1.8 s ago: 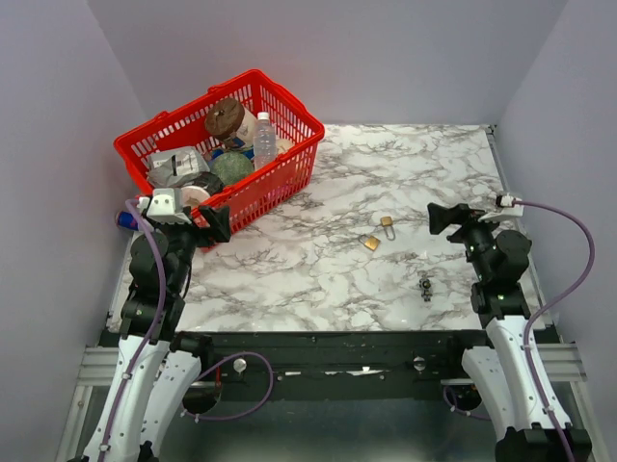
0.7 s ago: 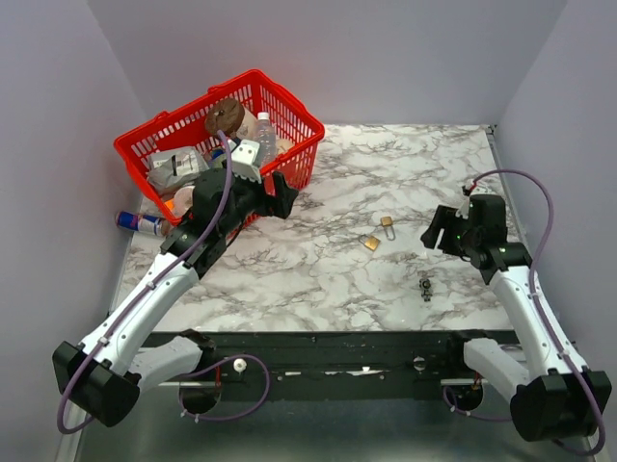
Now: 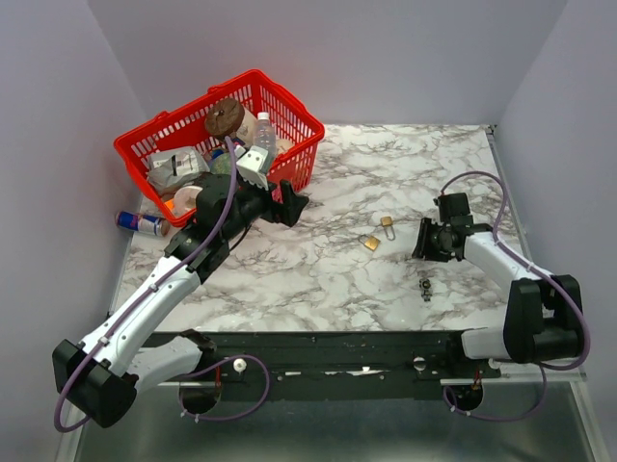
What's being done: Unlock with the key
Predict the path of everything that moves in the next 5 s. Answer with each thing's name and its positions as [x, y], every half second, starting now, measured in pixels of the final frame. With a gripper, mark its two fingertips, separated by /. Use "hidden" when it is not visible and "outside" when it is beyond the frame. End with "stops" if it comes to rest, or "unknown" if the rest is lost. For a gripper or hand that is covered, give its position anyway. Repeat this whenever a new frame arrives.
small silver key: [409, 256] [409, 256] [409, 256] [408, 257] [372, 238] [354, 226] [339, 217] [338, 217] [337, 219] [338, 229] [341, 244]
robot's left gripper: [279, 185]/[308, 197] [281, 186]/[309, 199] [282, 185]/[310, 198] [282, 184]/[310, 198] [303, 193]/[325, 214] [325, 211]/[342, 229] [331, 219]/[341, 230] [333, 221]/[342, 231] [337, 223]/[339, 226] [338, 230]/[338, 230] [341, 255]/[341, 255]
robot's right gripper: [414, 255]/[425, 257] [412, 250]/[421, 251] [410, 253]/[417, 254] [411, 253]/[411, 253] [378, 238]/[378, 238] [331, 231]/[331, 231] [345, 215]/[345, 215] [345, 215]/[345, 215] [342, 216]/[342, 216] [337, 224]/[357, 218] [345, 256]/[358, 238]

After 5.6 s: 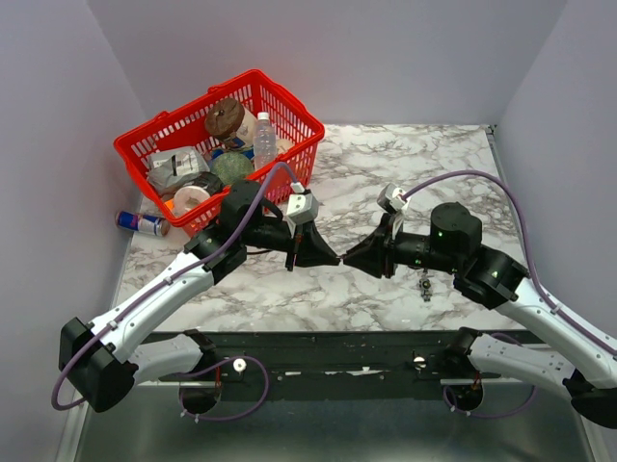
small silver key: [341, 258] [342, 259] [347, 243] [352, 233] [355, 226] [356, 224] [356, 225] [355, 225] [336, 234] [332, 250] [332, 253]
robot's left gripper: [341, 262]/[341, 262] [341, 263]/[341, 263] [337, 227]/[348, 245] [331, 227]/[342, 219] [344, 226]/[352, 214] [350, 221]/[354, 214] [353, 220]/[354, 218] [353, 219]/[353, 219] [338, 222]/[338, 222] [336, 244]/[336, 244] [335, 246]/[335, 246]
robot's right gripper: [343, 260]/[346, 254] [346, 258]/[346, 258] [348, 242]/[348, 242] [353, 235]/[353, 235] [358, 227]/[358, 227] [358, 227]/[358, 227] [355, 228]/[355, 228] [350, 236]/[361, 225] [358, 254]/[385, 234] [337, 261]/[350, 243] [331, 265]/[337, 250]

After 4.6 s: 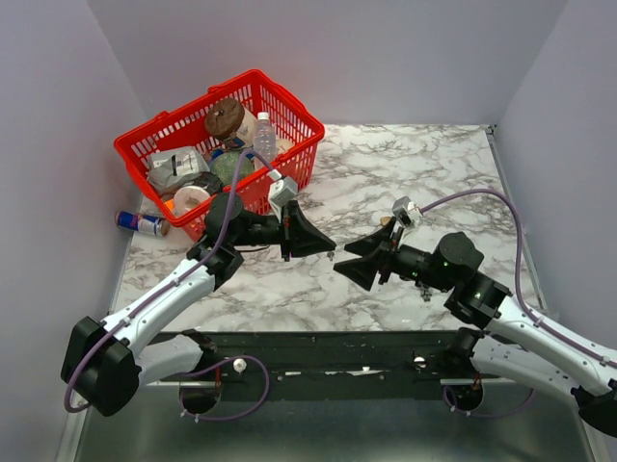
small silver key: [332, 253] [332, 253] [331, 254] [331, 254] [340, 242] [369, 223] [406, 217] [422, 223] stops
robot's left gripper: [336, 245]/[336, 245] [335, 246]/[335, 246] [335, 247]/[335, 247] [335, 248]/[335, 248] [333, 234]/[336, 258] [325, 226]/[337, 240] [341, 234]/[359, 245] [348, 253]/[367, 259] [364, 240]/[383, 244] [362, 233]/[381, 240] [360, 238]/[378, 248]
robot's right gripper: [335, 265]/[344, 247] [330, 264]/[335, 251] [329, 261]/[331, 256] [328, 257]/[328, 257] [334, 250]/[334, 250] [374, 221]/[374, 221] [404, 219]/[404, 219] [422, 228]/[422, 228] [423, 232]/[423, 232] stops

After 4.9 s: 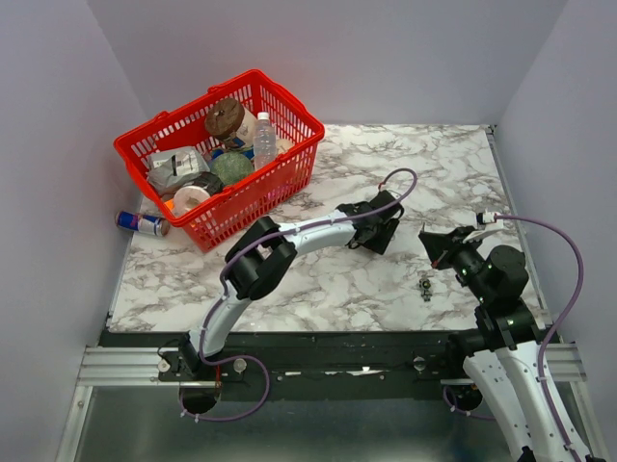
small silver key: [423, 227] [424, 228] [424, 228] [419, 231] [387, 243] [340, 247] [323, 242] [322, 241] [322, 239] stops
larger brass padlock: hidden hidden hidden hidden [337, 212] [328, 220] [324, 221] [324, 220] [324, 218] stops
robot's left gripper: [360, 238]/[379, 248] [360, 239]/[377, 248] [366, 241]/[378, 247] [366, 244]/[374, 248] [340, 238]/[349, 240] [324, 227]/[332, 227] [319, 224]/[328, 224] [319, 224]/[328, 224] [320, 222]/[328, 223] stops
robot's right gripper: [422, 233]/[422, 233] [423, 233]/[423, 233] [423, 233]/[423, 233] [423, 234]/[423, 234] [398, 243]/[398, 243] [333, 263]/[333, 263] [322, 246]/[322, 246] [324, 245]/[324, 245] [324, 243]/[324, 243] [323, 241]/[323, 241] [323, 237]/[323, 237]

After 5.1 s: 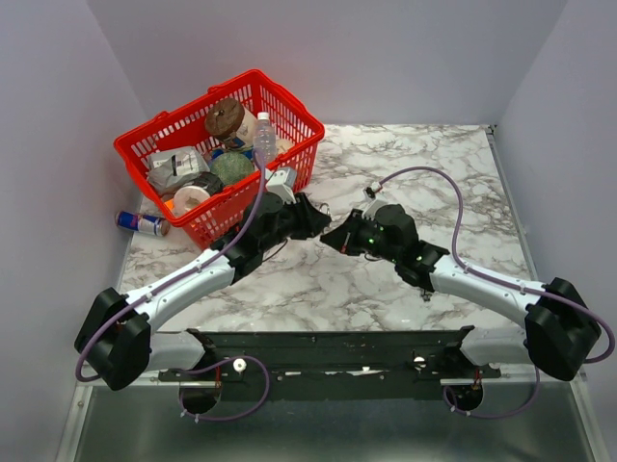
small silver key: [323, 234] hidden hidden hidden hidden hidden [342, 243] [339, 263] [337, 280] [336, 277] [333, 270]
larger brass padlock: [325, 214] [327, 213] [332, 212] [341, 211] [349, 210] [353, 211] [349, 221] [348, 248] [349, 265] [350, 263] [349, 258]
robot's left gripper: [322, 218]/[330, 218] [324, 216]/[332, 216] [327, 218]/[335, 219] [336, 217]/[344, 219] [349, 214]/[355, 217] [354, 215]/[359, 219] [346, 225]/[352, 228] [347, 249]/[351, 256] [347, 266]/[348, 273] [348, 265]/[348, 272] [342, 256]/[345, 264]
robot's right gripper: [323, 236]/[323, 236] [326, 232]/[326, 232] [330, 230]/[330, 230] [337, 229]/[337, 229] [349, 227]/[349, 227] [352, 228]/[352, 228] [358, 234]/[367, 229] [356, 239]/[368, 221] [354, 269]/[353, 247] [353, 267]/[353, 255] [350, 251]/[350, 251]

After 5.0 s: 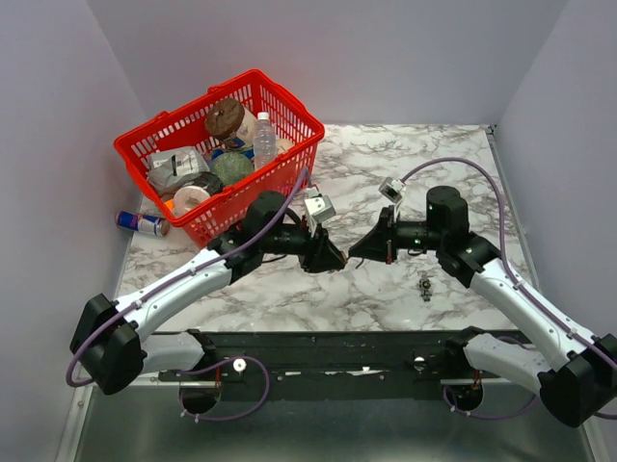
small silver key: [333, 270] hidden hidden [305, 282] [293, 270] [296, 251] stops
larger brass padlock: [349, 258] [344, 255] [340, 256] [317, 264] hidden [300, 240] stops
robot's left gripper: [342, 256]/[345, 264] [333, 250]/[339, 259] [330, 251]/[336, 260] [309, 266]/[317, 270] [292, 258]/[302, 259] [293, 242]/[303, 242] [291, 239]/[304, 239] [283, 236]/[307, 238] [304, 192]/[335, 205] [288, 191]/[318, 203] [297, 193]/[326, 204]
robot's right gripper: [350, 251]/[350, 251] [346, 246]/[346, 246] [348, 243]/[364, 239] [359, 246]/[377, 241] [372, 251]/[392, 247] [377, 257]/[399, 253] [377, 259]/[400, 255] [378, 259]/[401, 256] [390, 254]/[418, 253] [402, 260]/[429, 264] [411, 276]/[435, 281]

